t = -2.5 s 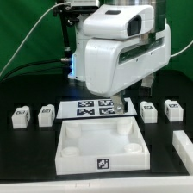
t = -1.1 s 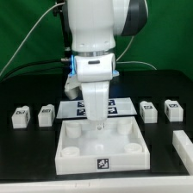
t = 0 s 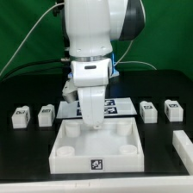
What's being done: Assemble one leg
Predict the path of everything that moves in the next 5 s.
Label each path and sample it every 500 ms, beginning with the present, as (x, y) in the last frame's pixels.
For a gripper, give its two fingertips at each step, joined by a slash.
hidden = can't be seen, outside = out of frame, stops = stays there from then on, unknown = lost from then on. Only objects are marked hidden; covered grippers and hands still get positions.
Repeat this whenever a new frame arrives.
white square tabletop: (97, 145) (97, 145) (112, 149) (127, 153) (139, 157) stops
robot gripper: (97, 127)/(97, 122) (97, 127)/(97, 122) (109, 132)/(108, 126) (121, 137)/(120, 130) (131, 144)/(129, 131) (131, 147)/(126, 124) (130, 146)/(126, 124) (146, 129)/(152, 109) (161, 112)/(178, 95) (157, 109)/(189, 97) (166, 107)/(191, 101)

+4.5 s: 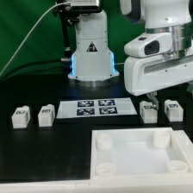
white table leg with tags: (174, 111) (174, 111) (174, 111) (174, 111) (174, 111) (174, 111) (179, 110) (179, 110) (176, 100) (174, 90) (173, 86)
robot gripper: (157, 109)/(189, 97) (166, 107)/(191, 101) (163, 107)/(191, 102) (162, 108)/(191, 104) (161, 108)/(191, 105) (163, 112)/(191, 109) (171, 112)/(185, 110) (171, 112)/(185, 110) (168, 99)/(185, 96) (165, 87)/(184, 83) (163, 81)/(184, 76)

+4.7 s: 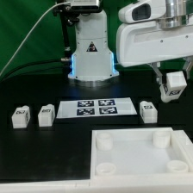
white table leg with tags: (173, 87) (173, 86) (172, 85) (170, 85) (163, 88) (170, 112) (177, 129) (181, 141) (180, 145) (178, 147) (177, 147)
robot gripper: (163, 82)/(184, 77) (163, 80)/(184, 75) (163, 78)/(184, 73) (159, 77)/(182, 71) (151, 76)/(176, 71) (157, 100)/(183, 94) (165, 117)/(189, 110) (170, 127)/(191, 121) (169, 131)/(191, 125) (161, 134)/(191, 125) (156, 135)/(191, 125)

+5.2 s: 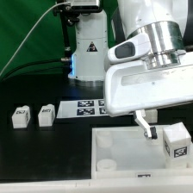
white table leg with tags: (177, 147) (177, 147) (177, 147) (177, 147) (179, 147) (178, 147) (174, 143) (179, 144) (179, 145) stops
robot gripper: (156, 136)/(191, 125) (157, 128)/(191, 116) (156, 132)/(191, 121) (158, 135)/(191, 125) (166, 133)/(190, 127) (165, 133)/(190, 129) (164, 127)/(186, 132) (177, 124)/(191, 133) (176, 123)/(191, 136) (165, 125)/(191, 135) (161, 134)/(191, 130)

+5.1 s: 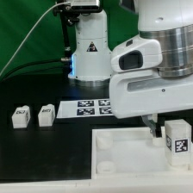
white table leg with tags: (178, 145) (181, 144) (180, 146) (182, 147) (180, 147) (180, 147) (179, 147) (177, 148) (180, 148) stops
robot gripper: (161, 136)/(191, 129) (170, 135)/(191, 132) (168, 134)/(190, 138) (174, 132)/(185, 144) (162, 132)/(191, 144) (156, 138)/(191, 139) (165, 141)/(191, 137) (163, 139)/(186, 143) (169, 135)/(181, 145) (158, 133)/(188, 145) (152, 139)/(191, 139)

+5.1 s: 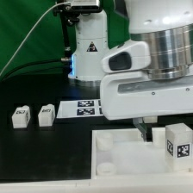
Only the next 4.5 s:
white square tabletop: (139, 156) (139, 156) (139, 156) (139, 156) (139, 156) (139, 156) (139, 156) (139, 156) (139, 154) (138, 152)
robot gripper: (150, 140)/(191, 138) (166, 140)/(191, 135) (167, 136)/(186, 142) (166, 134)/(186, 142) (163, 134)/(190, 140) (160, 135)/(191, 138) (162, 139)/(191, 141) (166, 142)/(188, 144) (175, 138)/(182, 149) (180, 132)/(174, 151)

